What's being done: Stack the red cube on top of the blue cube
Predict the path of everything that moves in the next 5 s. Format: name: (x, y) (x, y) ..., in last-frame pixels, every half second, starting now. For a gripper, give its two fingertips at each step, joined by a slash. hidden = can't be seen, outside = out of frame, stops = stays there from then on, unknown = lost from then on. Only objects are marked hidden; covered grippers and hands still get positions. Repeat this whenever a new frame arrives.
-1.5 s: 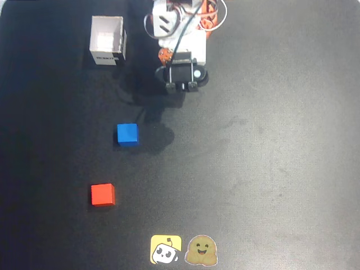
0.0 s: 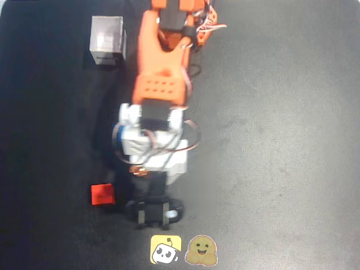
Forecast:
red cube: (103, 195) (103, 195) (103, 195) (103, 195) (103, 195) (103, 195) (103, 195) (104, 196) (106, 184) (109, 163) (112, 145)
gripper: (165, 193)/(165, 193) (109, 188)/(109, 187) (90, 176)/(90, 175) (97, 203)/(97, 203) (99, 210)/(104, 198) (112, 212)/(119, 193) (114, 214)/(120, 194) (111, 212)/(115, 201) (110, 209)/(114, 198) (110, 184)/(114, 172) (118, 157)/(121, 145)

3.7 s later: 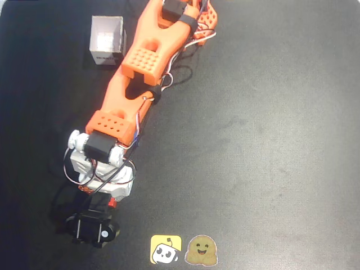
red cube: (105, 196) (107, 175) (109, 155) (114, 143) (120, 137) (123, 139) (123, 147) (126, 131) stops
gripper: (110, 212)/(114, 201) (108, 203)/(113, 191) (115, 166)/(118, 154) (124, 157)/(127, 146) (132, 158)/(134, 147) (132, 160)/(134, 150) (132, 171)/(133, 160) (135, 150)/(137, 139) (131, 145)/(133, 134) (131, 145)/(133, 135) (134, 142)/(137, 129)

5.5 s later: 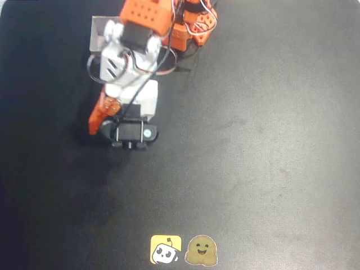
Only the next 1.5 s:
gripper: (126, 149)/(128, 131) (157, 113)/(157, 113) (170, 108)/(170, 108) (173, 97)/(173, 97)

